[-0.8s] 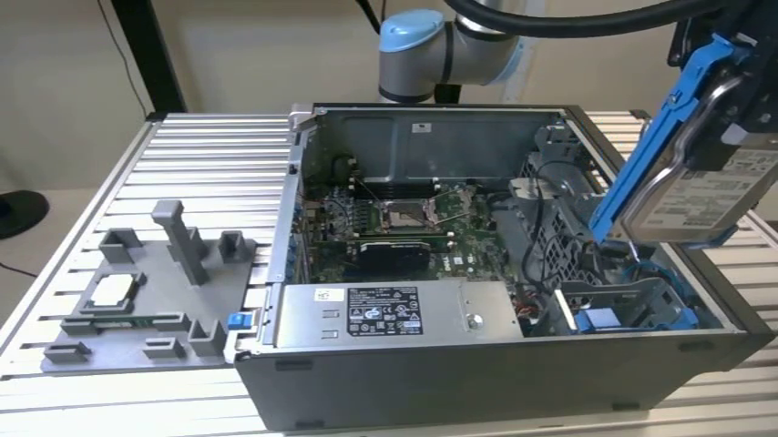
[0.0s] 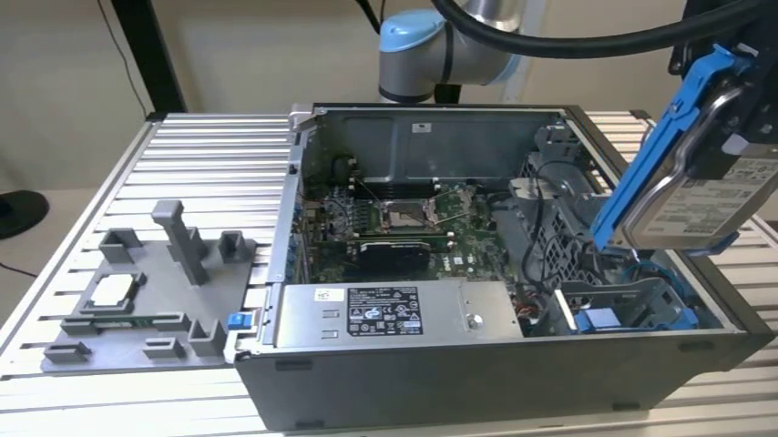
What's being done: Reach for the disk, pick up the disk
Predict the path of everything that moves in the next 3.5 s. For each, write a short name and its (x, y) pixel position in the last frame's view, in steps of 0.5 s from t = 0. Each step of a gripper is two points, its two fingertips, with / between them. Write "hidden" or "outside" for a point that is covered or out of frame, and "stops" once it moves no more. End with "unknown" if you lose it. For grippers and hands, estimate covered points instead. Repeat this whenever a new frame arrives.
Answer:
hard disk in blue caddy: (705, 165) (705, 170) (705, 175) (705, 180) (704, 185) (703, 188) (703, 191) (702, 194)
gripper: (684, 168)/(684, 168) (683, 173)/(683, 173) (683, 177)/(683, 177) (683, 180)/(683, 180) (683, 184)/(683, 184) (682, 188)/(682, 188) stops

